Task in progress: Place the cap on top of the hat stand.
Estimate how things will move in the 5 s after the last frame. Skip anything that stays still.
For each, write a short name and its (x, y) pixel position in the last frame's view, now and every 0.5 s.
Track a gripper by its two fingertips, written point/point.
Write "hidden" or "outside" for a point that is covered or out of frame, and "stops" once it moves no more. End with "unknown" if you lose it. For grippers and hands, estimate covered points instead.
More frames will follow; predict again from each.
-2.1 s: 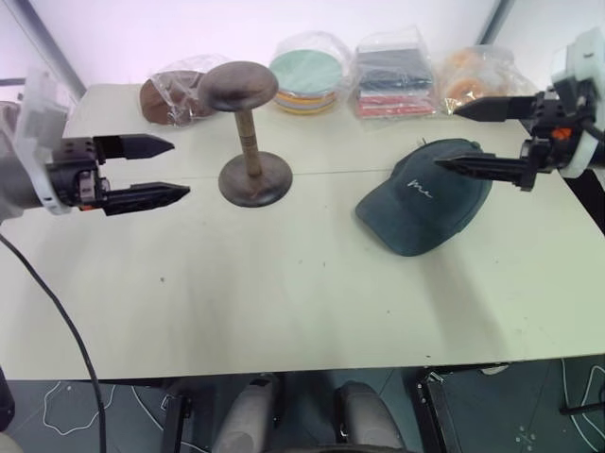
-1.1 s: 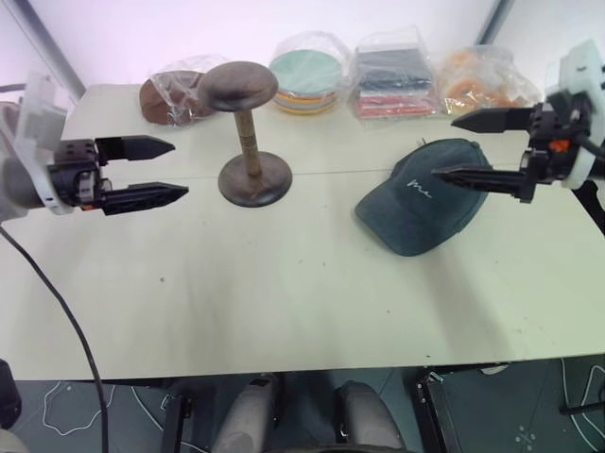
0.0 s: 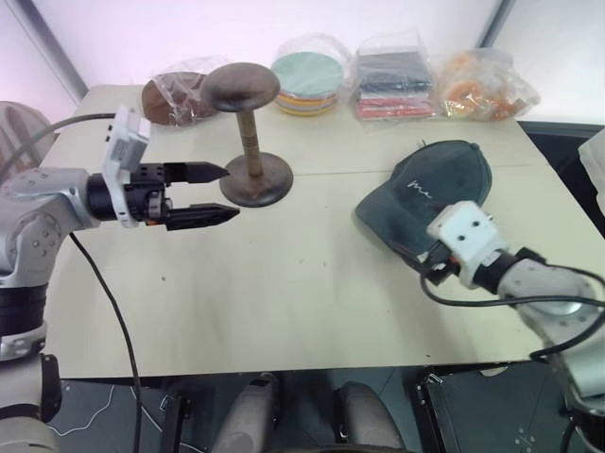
dark teal baseball cap: (426, 196) (426, 196) (426, 196) (426, 196) (427, 198) (429, 201) (432, 200) (436, 200) (440, 197) (434, 196) (432, 186)
left gripper: (230, 173)/(240, 210) (229, 178)/(239, 214) (223, 176)/(233, 214) (212, 169)/(225, 208) (215, 168)/(227, 208) (216, 167)/(228, 207) (216, 168)/(229, 207) (217, 169)/(231, 208) stops
right gripper: (422, 204)/(390, 244) (413, 214)/(376, 246) (416, 226)/(387, 260) (409, 225)/(390, 261) (414, 225)/(396, 258) (424, 224)/(407, 256) (431, 224)/(415, 255) (435, 226)/(421, 252) (428, 240)/(425, 245) (435, 237)/(432, 243) (437, 226)/(434, 231)

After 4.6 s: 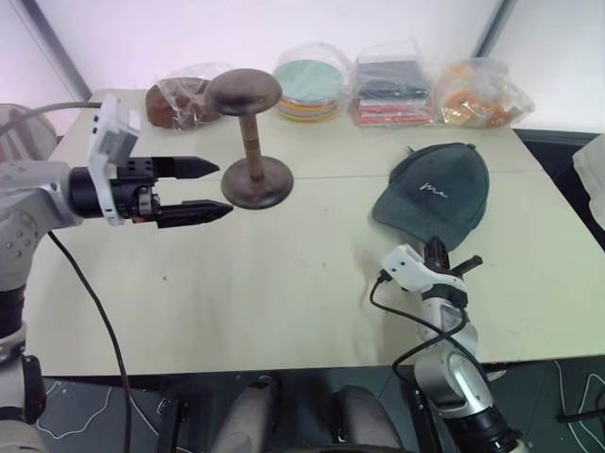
dark teal baseball cap: (434, 195) (432, 184) (431, 170) (424, 129) (373, 77) (321, 25) (295, 35) (265, 47) (235, 59) (241, 98) (245, 128)
left gripper: (220, 168)/(233, 208) (221, 166)/(234, 205) (219, 165)/(232, 204) (208, 167)/(221, 202) (202, 168)/(216, 199) (196, 169)/(212, 197) (196, 168)/(214, 195) (194, 166)/(213, 193) (192, 164)/(212, 191) (190, 164)/(210, 190) (185, 162)/(206, 188)
right gripper: (435, 236)/(432, 242) (438, 224)/(435, 229) (441, 208)/(438, 213) (439, 172)/(436, 177) (399, 124)/(396, 130) (358, 76)/(355, 82) (332, 85)/(330, 92) (304, 97)/(302, 104) (275, 109)/(273, 116) (276, 145)/(275, 152) (282, 174)/(272, 195)

